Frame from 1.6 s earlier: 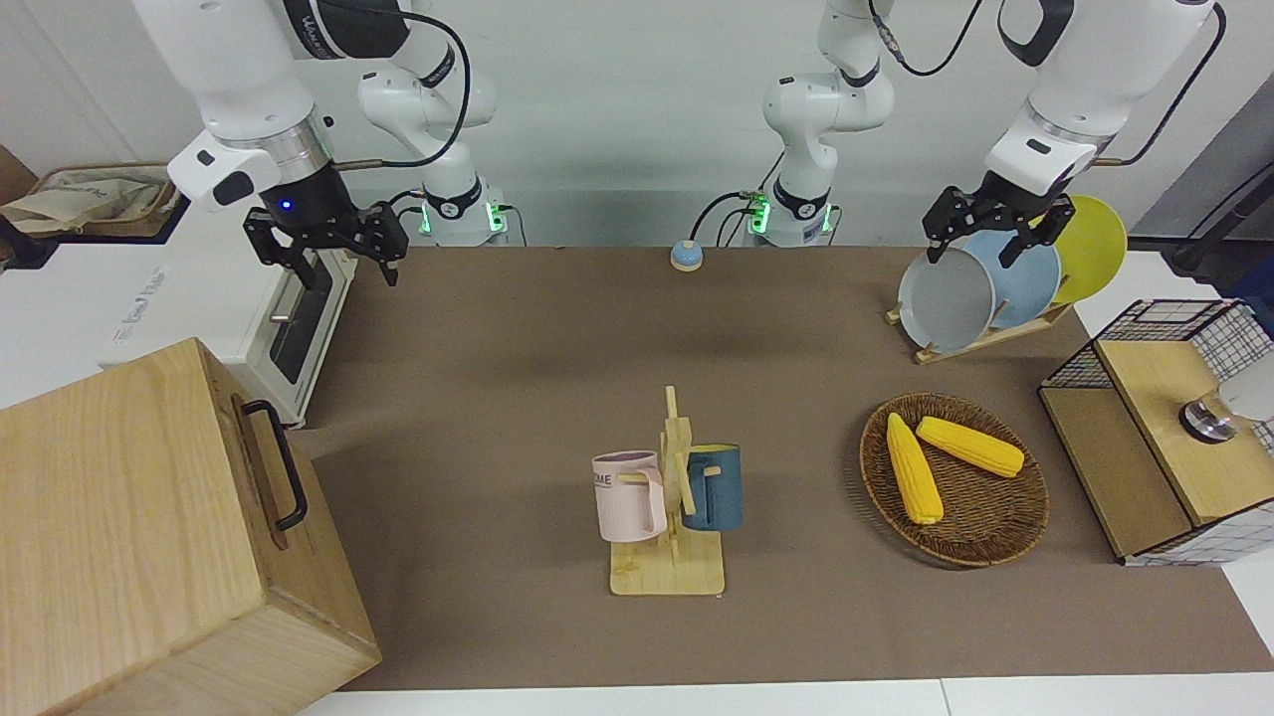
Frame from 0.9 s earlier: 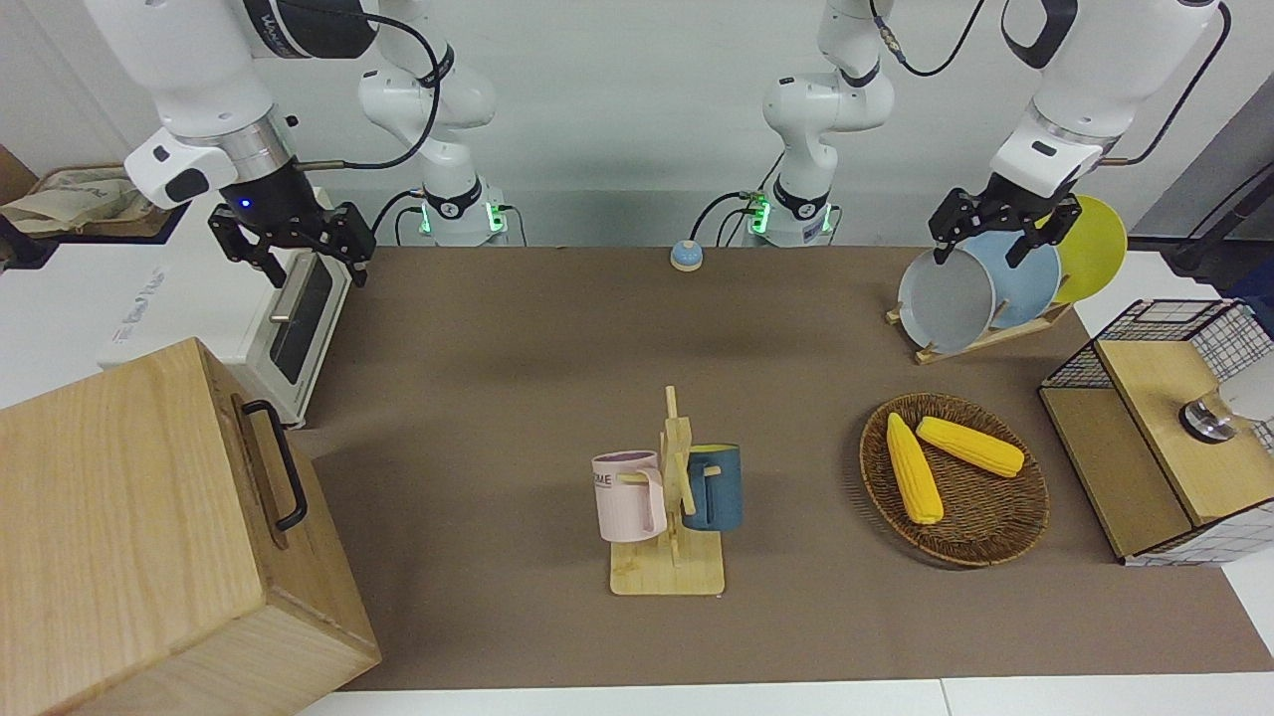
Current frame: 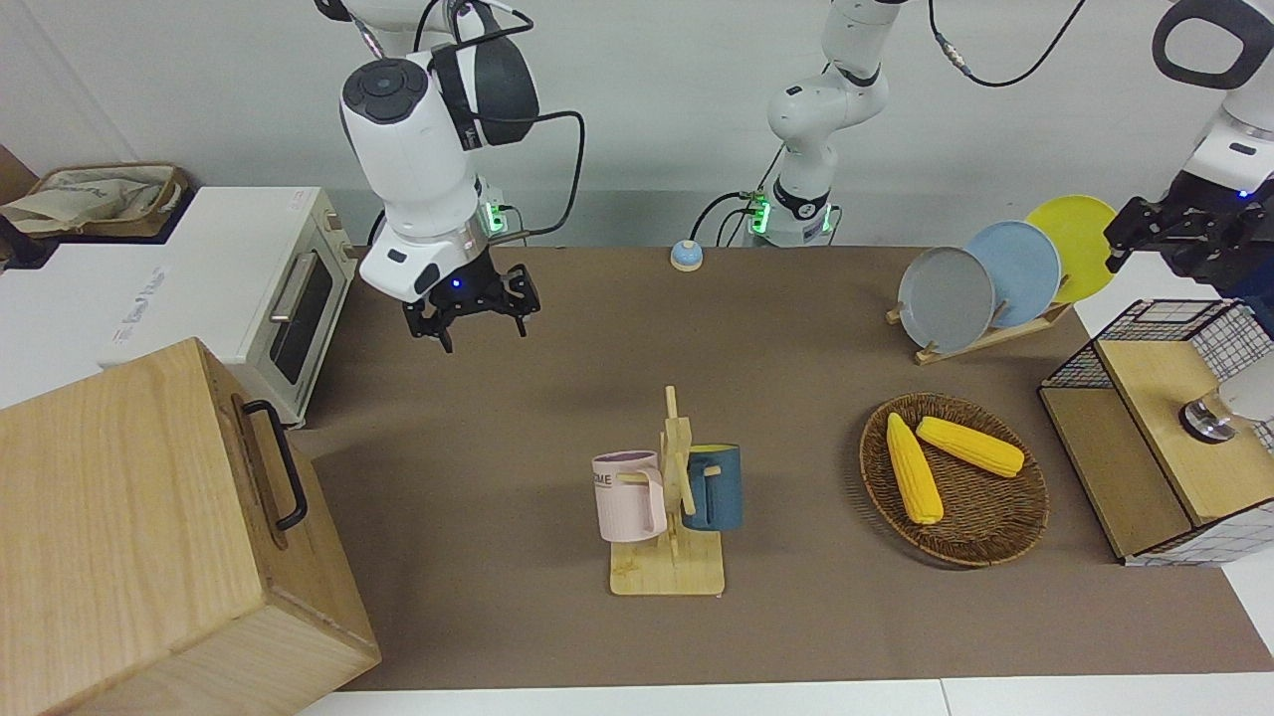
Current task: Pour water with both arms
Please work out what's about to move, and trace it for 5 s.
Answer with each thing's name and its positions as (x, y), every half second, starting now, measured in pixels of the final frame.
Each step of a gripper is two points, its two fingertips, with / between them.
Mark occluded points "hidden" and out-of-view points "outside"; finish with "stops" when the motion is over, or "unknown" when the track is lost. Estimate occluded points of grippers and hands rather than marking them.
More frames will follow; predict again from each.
pink mug: (629, 495) (629, 495) (629, 495) (627, 502) (626, 505) (584, 502) (528, 497) (568, 439) (641, 363) (694, 344) (733, 364)
white bottle with metal base: (1240, 398) (1240, 398) (1240, 398) (1240, 398) (1240, 398) (1239, 399) (1238, 401) (1199, 359) (1146, 300) (1075, 273) (993, 268)
left gripper: (448, 352)/(523, 334) (496, 411)/(567, 386) (543, 469)/(611, 439) (567, 498)/(606, 468) (580, 499)/(594, 482) (542, 493)/(550, 482) (487, 487)/(495, 477) (535, 427)/(543, 419) (621, 348)/(629, 343) (680, 326)/(688, 323) (723, 342)/(731, 342)
right gripper: (1111, 268)/(1188, 276) (1163, 306)/(1229, 316) (1215, 343)/(1269, 355) (1234, 371)/(1272, 392) (1235, 385)/(1272, 409) (1233, 391)/(1272, 413) (1231, 395)/(1269, 415) (1182, 356)/(1223, 373) (1117, 302)/(1161, 314) (1044, 277)/(1090, 287) (965, 273)/(1011, 280)

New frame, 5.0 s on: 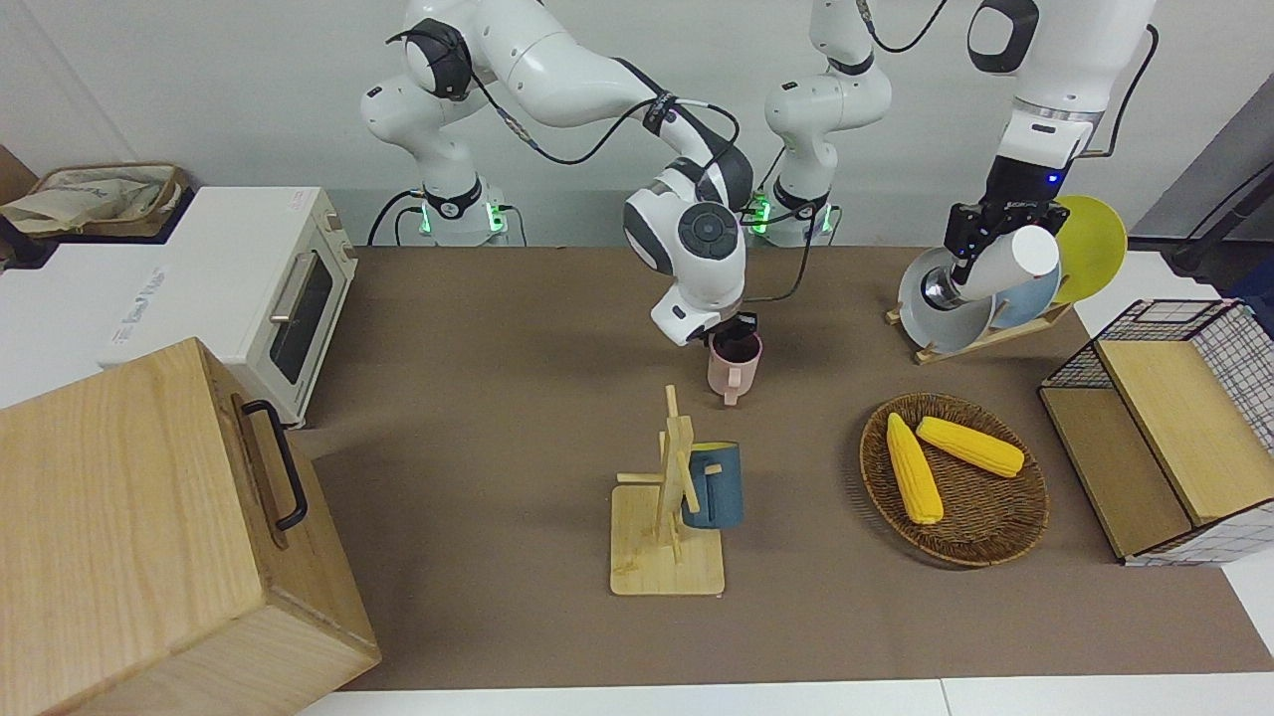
white bottle with metal base: (993, 268) (930, 267) (867, 266) (809, 266) (776, 272) (747, 279) (740, 293) stops
left gripper: (723, 342)/(731, 342) (584, 336)/(618, 337) (445, 331)/(506, 332) (332, 326)/(414, 328) (321, 324)/(403, 327) stops
right gripper: (965, 273)/(1011, 280) (904, 268)/(951, 275) (843, 263)/(890, 269) (787, 260)/(835, 265) (754, 266)/(800, 269) (725, 273)/(770, 275) stops

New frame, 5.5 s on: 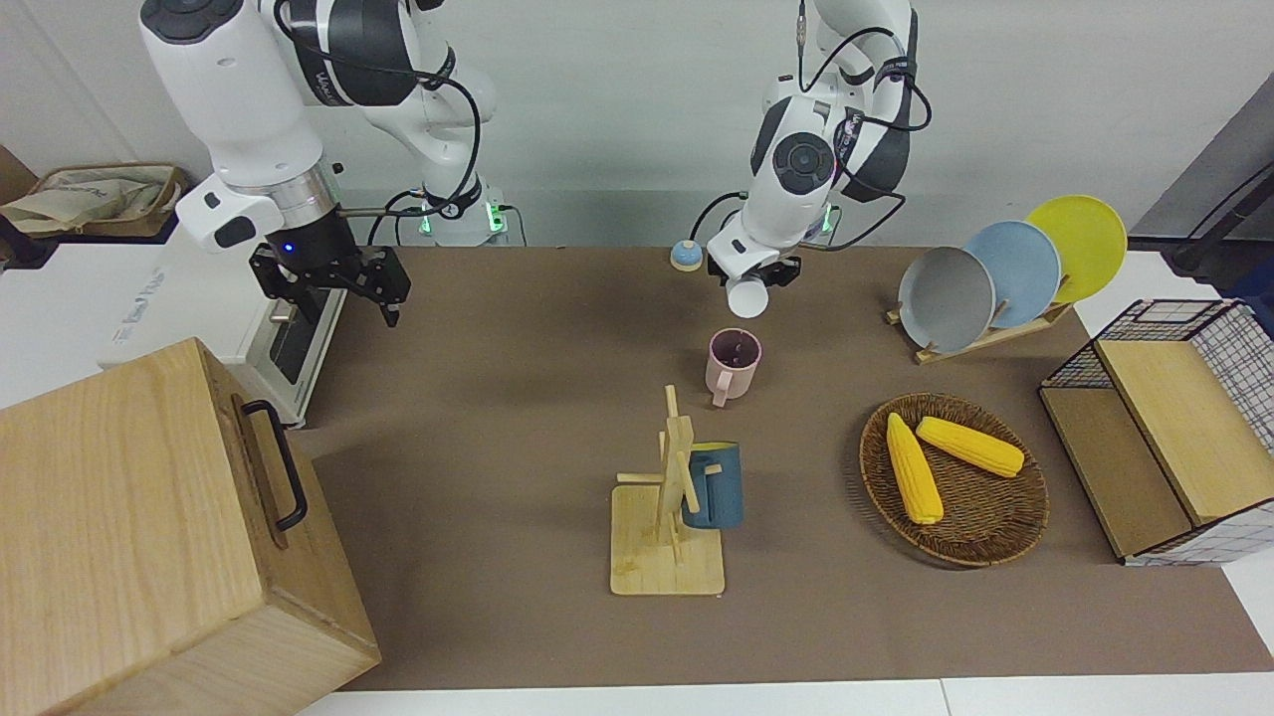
white bottle with metal base: (746, 292) (746, 292) (749, 292) (752, 291) (754, 290) (794, 294) (920, 293) (1099, 296) (1154, 329) (1209, 361) (1243, 384)
right gripper: (725, 282)/(768, 282) (725, 282)/(768, 282) (726, 284)/(771, 284) (728, 286)/(774, 286) (731, 288)/(776, 288) (768, 294)/(814, 297) (892, 293)/(938, 301) (1065, 298)/(1111, 310) (1129, 327)/(1173, 341) (1194, 355)/(1235, 371) (1234, 376)/(1272, 394)

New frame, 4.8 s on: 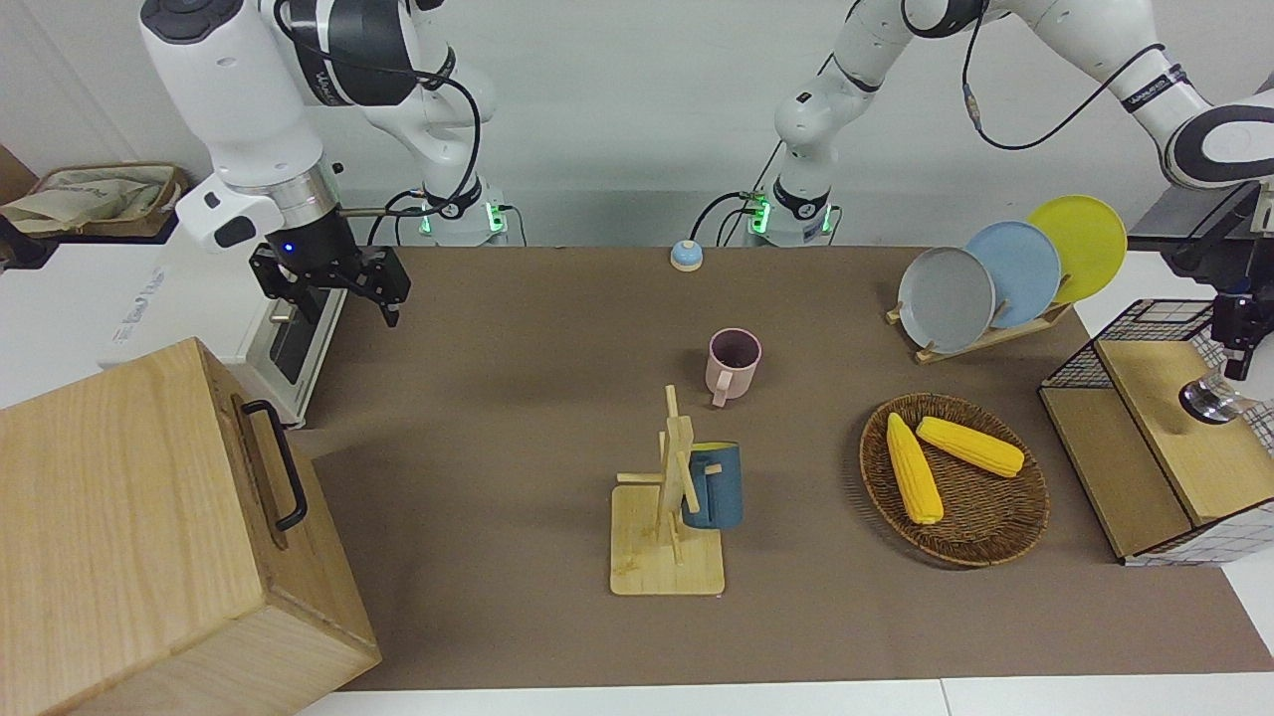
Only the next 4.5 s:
right gripper: (1232, 372)/(1272, 390) (1237, 382)/(1272, 401) (1233, 391)/(1272, 411) (1231, 392)/(1272, 412) (1228, 382)/(1272, 401) (1225, 370)/(1272, 387) (1197, 337)/(1269, 348) (1163, 279)/(1237, 292) (1061, 276)/(1132, 275) (999, 280)/(1071, 284)

